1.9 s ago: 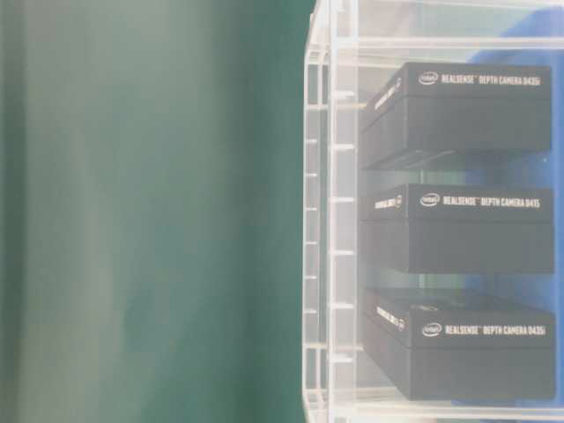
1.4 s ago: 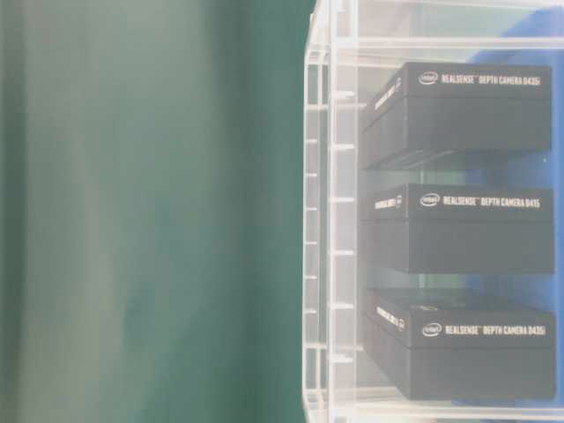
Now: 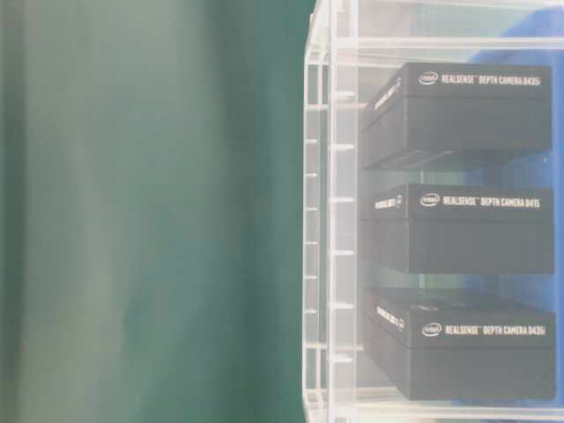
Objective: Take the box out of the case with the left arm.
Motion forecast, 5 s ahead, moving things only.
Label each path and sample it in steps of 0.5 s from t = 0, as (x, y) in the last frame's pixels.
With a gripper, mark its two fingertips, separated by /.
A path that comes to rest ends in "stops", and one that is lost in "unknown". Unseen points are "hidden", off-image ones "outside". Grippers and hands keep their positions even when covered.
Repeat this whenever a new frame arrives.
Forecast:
robot's left gripper: outside outside outside outside outside outside outside outside/(185, 343) (212, 319)/(197, 217) (215, 287)/(199, 182) (224, 284)/(210, 179)

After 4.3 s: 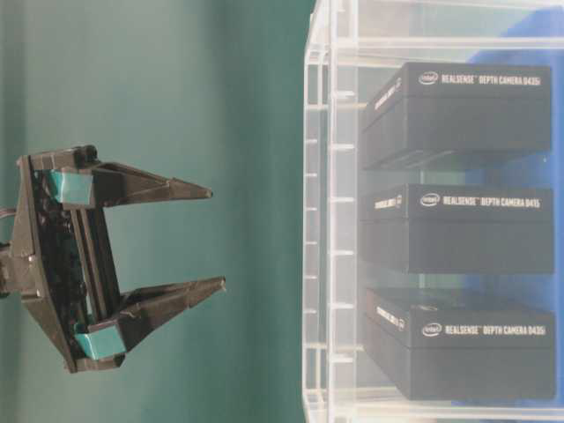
robot's left gripper: (217, 291)/(202, 187) (223, 285)/(209, 181) (229, 280)/(214, 175) (233, 277)/(219, 172) (235, 276)/(221, 171) (238, 276)/(225, 171) (256, 275)/(243, 170) (318, 282)/(309, 179) (361, 277)/(349, 177) (394, 288)/(383, 189) (414, 289)/(405, 190)

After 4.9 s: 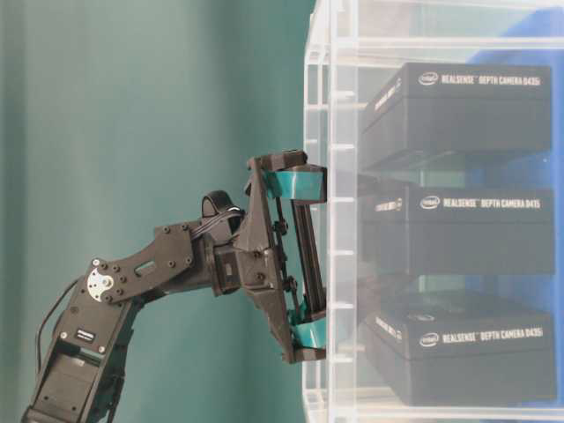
black RealSense D415 box: (460, 231) (459, 232) (458, 234) (357, 232) (257, 230) (189, 243) (192, 246) (195, 247) (197, 248) (197, 245) (197, 239)
robot's left gripper: (415, 290)/(406, 191) (409, 268)/(403, 205) (406, 265)/(399, 201) (321, 250)/(314, 185) (220, 251)/(211, 186) (143, 271)/(133, 205) (143, 273)/(134, 207) (146, 273)/(137, 208) (146, 274)/(137, 208) (145, 271)/(136, 208) (143, 268)/(133, 202)

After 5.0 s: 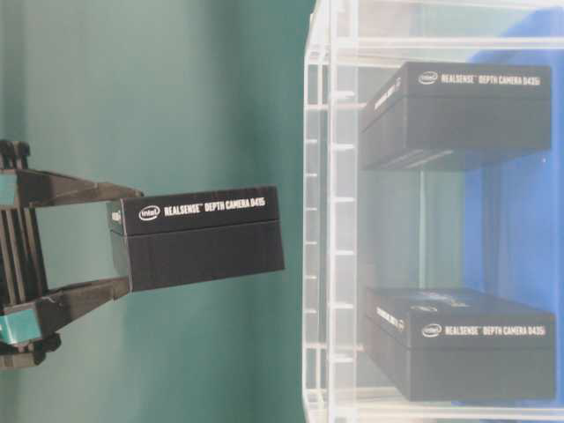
black RealSense D415 box: (196, 239) (205, 227) (248, 226) (374, 254) (475, 268) (505, 263) (522, 246) (534, 226) stops
robot's left gripper: (143, 268)/(133, 201) (131, 263)/(117, 174) (105, 277)/(81, 158) (303, 279)/(285, 161) (516, 301)/(496, 181) outside/(548, 199) outside/(554, 190) outside/(550, 151) (372, 303)/(305, 111) (233, 328)/(167, 146) outside/(190, 381)

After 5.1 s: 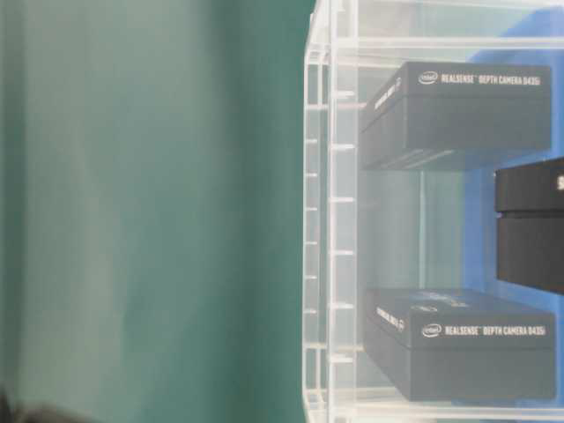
robot's left gripper: outside outside outside outside outside outside/(209, 395) (242, 363)/(224, 260) (243, 366)/(228, 262) (243, 367)/(229, 263) (243, 368)/(229, 264) (249, 372)/(237, 268)

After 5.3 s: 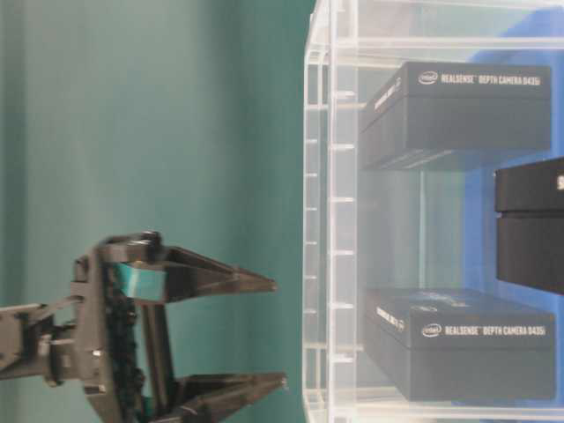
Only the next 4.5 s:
black RealSense D435i box: (458, 344) (458, 344) (459, 339) (459, 339) (413, 341) (335, 344) (258, 347) (222, 349) (196, 349) (181, 350)
robot's left gripper: (271, 382)/(263, 279) (344, 395)/(339, 292) (403, 377)/(396, 276) (404, 361)/(399, 296) (403, 361)/(397, 298) (367, 380)/(365, 315) (233, 373)/(222, 308) (163, 375)/(150, 310) (148, 378)/(135, 312) (146, 378)/(134, 312)

